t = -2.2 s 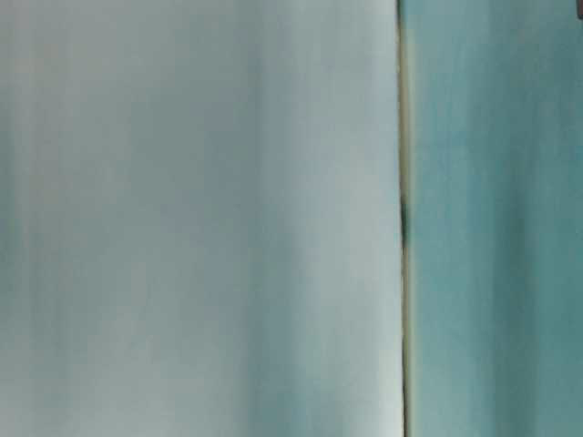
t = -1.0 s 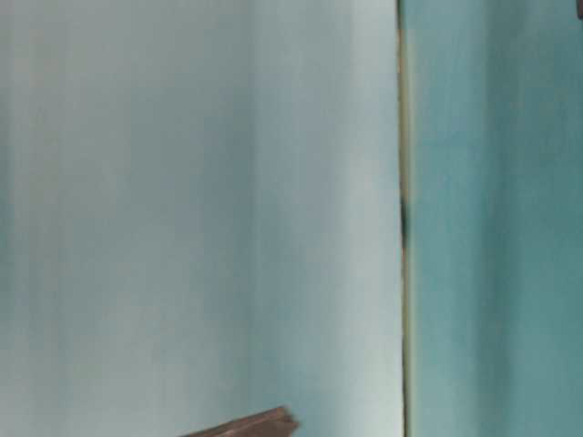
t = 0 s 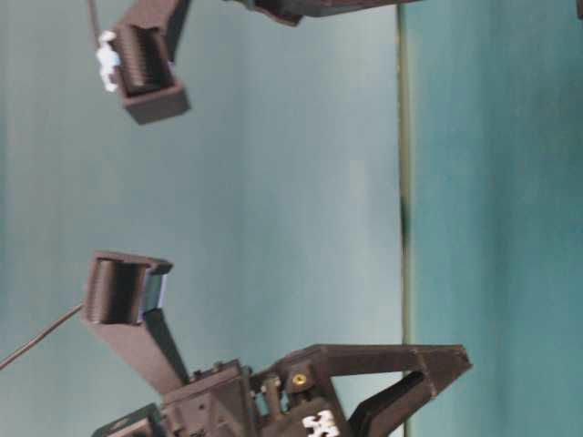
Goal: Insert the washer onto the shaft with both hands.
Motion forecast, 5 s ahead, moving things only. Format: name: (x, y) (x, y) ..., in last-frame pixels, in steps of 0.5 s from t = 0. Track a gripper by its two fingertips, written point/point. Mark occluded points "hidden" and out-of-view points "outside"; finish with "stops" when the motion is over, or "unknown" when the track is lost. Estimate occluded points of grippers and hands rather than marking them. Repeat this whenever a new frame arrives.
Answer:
left gripper: (465, 352)/(470, 363) (479, 340)/(487, 348) (502, 350)/(530, 368) (524, 361)/(573, 388) (550, 362)/(581, 393) (578, 361)/(581, 393) (581, 364)/(581, 396) (581, 365)/(581, 395) (581, 361)/(581, 390) (581, 361)/(581, 390) (581, 360)/(581, 383)
right gripper: (437, 0)/(437, 0) (477, 0)/(477, 0) (488, 9)/(490, 0) (498, 17)/(503, 0) (516, 23)/(523, 0) (540, 30)/(548, 0) (563, 27)/(572, 0) (573, 19)/(581, 0) stops

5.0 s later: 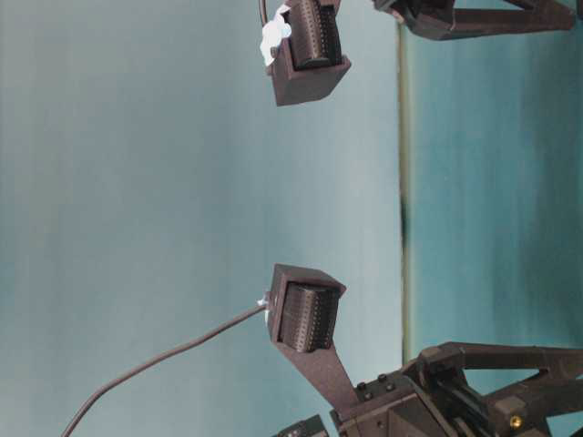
threaded metal shaft: (580, 8) hidden hidden hidden hidden (513, 64) (480, 81) (446, 97) (428, 111) (432, 123) (444, 133)
silver ring washer: hidden hidden hidden hidden hidden (492, 359) (430, 344) (368, 329) (338, 296) (350, 251) (370, 237)
left gripper: (581, 361)/(581, 384) (581, 359)/(581, 370) (581, 359)/(581, 368) (581, 359)/(581, 368) (541, 358)/(552, 368) (486, 350)/(502, 360) (425, 335)/(437, 342) (363, 319)/(371, 325) (334, 284)/(340, 288) (346, 238)/(351, 241) (366, 222)/(372, 227)
right gripper: (575, 19)/(581, 0) (581, 10)/(581, 0) (581, 10)/(581, 0) (581, 10)/(581, 0) (558, 23)/(564, 11) (526, 39)/(537, 28) (493, 57)/(504, 48) (459, 74)/(471, 68) (442, 91)/(455, 86) (447, 105)/(460, 100) (461, 116)/(473, 112)

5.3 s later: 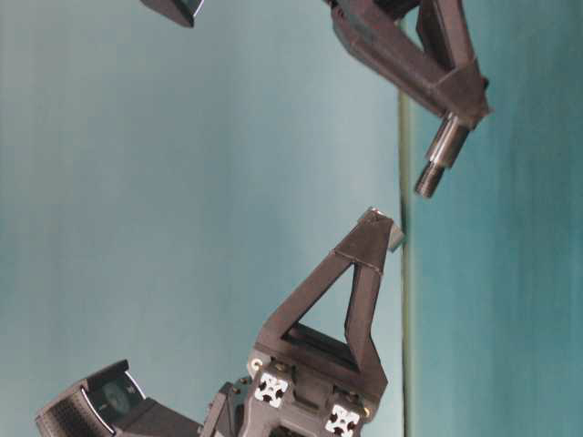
threaded metal shaft: (451, 138) (438, 148) (426, 158) (425, 160) (421, 166) (422, 168) (431, 172) (430, 184) (429, 189) stops
silver ring washer: (382, 229) (388, 228) (395, 226) (397, 224) (400, 220) (408, 203) (429, 204) (425, 200) (422, 197) stops
left gripper: (377, 214)/(383, 218) (383, 212)/(389, 216) (388, 210)/(395, 213) (390, 209)/(397, 212) (391, 206)/(398, 209) (401, 185)/(408, 189) (424, 183)/(432, 186) (422, 177)/(430, 180) (420, 173)/(427, 176) stops
right gripper: (468, 122)/(480, 118) (456, 133)/(467, 130) (443, 145)/(454, 141) (442, 146)/(454, 143) (434, 151)/(446, 147) (435, 154)/(447, 150) (436, 157)/(448, 153) (439, 172)/(450, 168) (440, 179)/(451, 175) stops

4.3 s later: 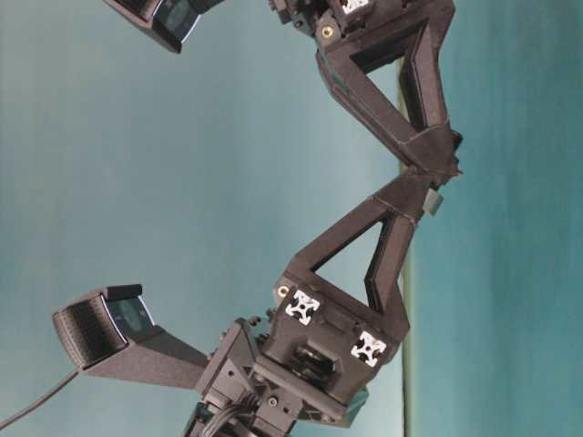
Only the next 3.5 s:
threaded metal shaft: (429, 189) (429, 189) (429, 189) (431, 183) (432, 178) (434, 177) stops
silver ring washer: (422, 197) (422, 197) (422, 197) (428, 187) (432, 180) (432, 179) (434, 177) (435, 176)
left gripper: (419, 172)/(426, 175) (419, 172)/(426, 175) (418, 172)/(426, 175) (413, 164)/(425, 170) (411, 170)/(424, 177) (408, 214)/(419, 219) (398, 259)/(412, 264) (392, 287)/(408, 292)
right gripper: (440, 179)/(451, 175) (440, 179)/(451, 175) (440, 179)/(451, 175) (442, 173)/(454, 167) (444, 168)/(455, 162) (445, 167)/(457, 162) (448, 165)/(460, 160) (450, 164)/(462, 158)

